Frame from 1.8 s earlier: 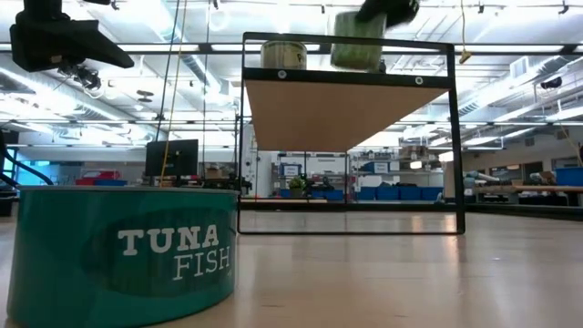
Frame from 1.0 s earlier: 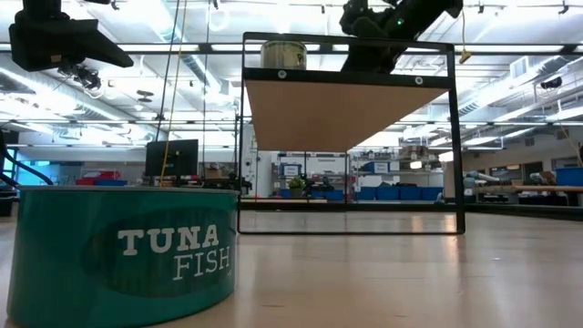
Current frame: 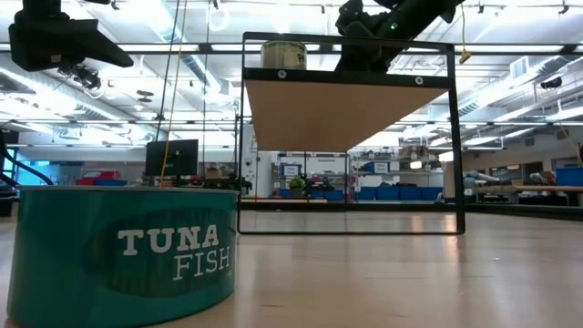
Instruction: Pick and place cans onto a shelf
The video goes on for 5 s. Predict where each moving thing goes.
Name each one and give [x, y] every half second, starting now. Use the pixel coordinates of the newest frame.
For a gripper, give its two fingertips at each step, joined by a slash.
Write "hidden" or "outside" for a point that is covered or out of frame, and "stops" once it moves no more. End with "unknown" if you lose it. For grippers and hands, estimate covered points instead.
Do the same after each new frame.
robot's left gripper: [129, 61]/outside [128, 61]/outside [127, 59]/outside [128, 59]/outside [127, 59]/outside [121, 20]/outside outside [7, 21]/outside outside outside outside
robot's right gripper: [325, 93]/[334, 101] [321, 71]/[330, 81] [346, 90]/[346, 90] [339, 100]/[343, 94] [336, 53]/[342, 59] outside outside outside outside outside [69, 8]/[168, 109]

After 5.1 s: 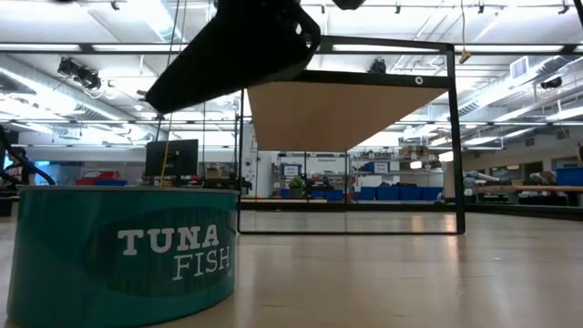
teal tuna fish can: [124, 255] [120, 256] [105, 258] [105, 258] [105, 258] [105, 258] [105, 258] [108, 257] [108, 250] [104, 239] [115, 252]
robot's left gripper: outside outside outside outside outside outside outside outside outside outside [12, 194]/outside
robot's right gripper: [69, 11]/[169, 114] outside/[138, 186] [195, 316]/[209, 233] [176, 191]/[201, 174] [153, 124]/[191, 161] [49, 108]/[146, 141] [93, 210]/[164, 194] [126, 234]/[173, 205] [152, 252]/[183, 219] [168, 245]/[187, 221] [247, 276]/[240, 245]

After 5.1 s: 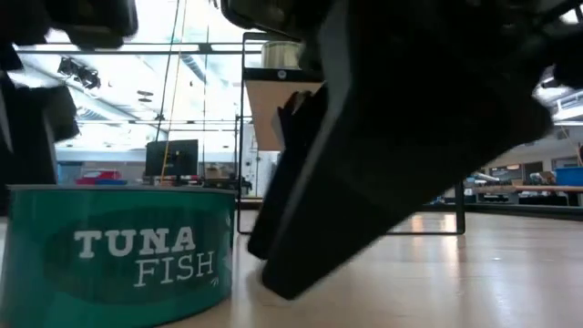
teal tuna fish can: [118, 256] [192, 254] [232, 259] [239, 262] [242, 261] [493, 249] [547, 245] [579, 243] [579, 243] [579, 243] hidden
robot's left gripper: [38, 212]/outside [135, 219]/[124, 172] [184, 108]/outside [56, 51]/outside outside outside outside outside outside outside outside
robot's right gripper: [275, 285]/[258, 251] [421, 293]/[333, 244] [263, 88]/[257, 136] [173, 67]/[203, 122] [249, 207]/[240, 199] [504, 230]/[408, 210] outside/[503, 135] outside/[511, 166] outside/[495, 197] outside/[502, 230] outside/[519, 223]

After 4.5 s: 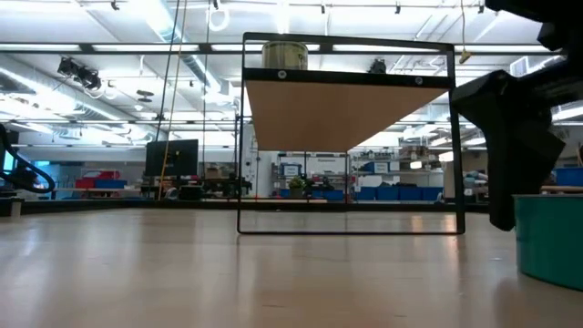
teal tuna fish can: [579, 243] hidden hidden [353, 46] hidden hidden hidden hidden hidden hidden hidden
robot's right gripper: outside/[502, 230] outside/[519, 223] outside [367, 8]/[357, 37] [340, 96]/[343, 106] [332, 103]/[337, 112] [329, 99]/[337, 108] [322, 61]/[331, 74] [347, 23]/[355, 45] outside/[398, 29] outside/[432, 28]

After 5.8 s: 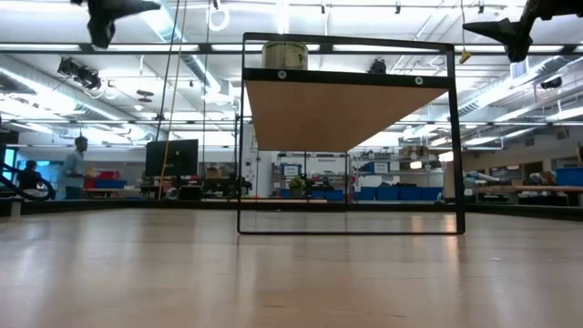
robot's left gripper: [163, 6]/outside [146, 46]/[146, 36] [148, 77]/[149, 77] [155, 83]/[155, 83] [155, 81]/[155, 81] [155, 81]/[155, 81] [153, 78]/[153, 78] [149, 80]/[149, 80] [149, 81]/[149, 81] [141, 71]/[140, 70] [141, 57]/[141, 57]
robot's right gripper: outside/[461, 28] outside/[474, 23] outside/[474, 28] [479, 3]/[475, 18] [459, 33]/[459, 34] [457, 24]/[457, 24] [453, 34]/[453, 35] [448, 62]/[447, 62] [445, 75]/[445, 76] [451, 46]/[450, 50] [449, 74]/[448, 75]

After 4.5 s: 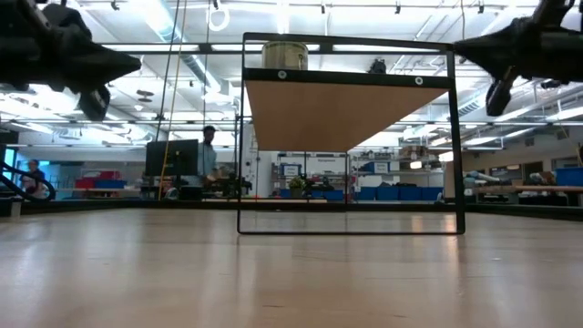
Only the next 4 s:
robot's left gripper: [141, 71]/[140, 70] [141, 57]/[141, 57] stops
robot's right gripper: [451, 46]/[450, 50] [449, 74]/[448, 75] stops

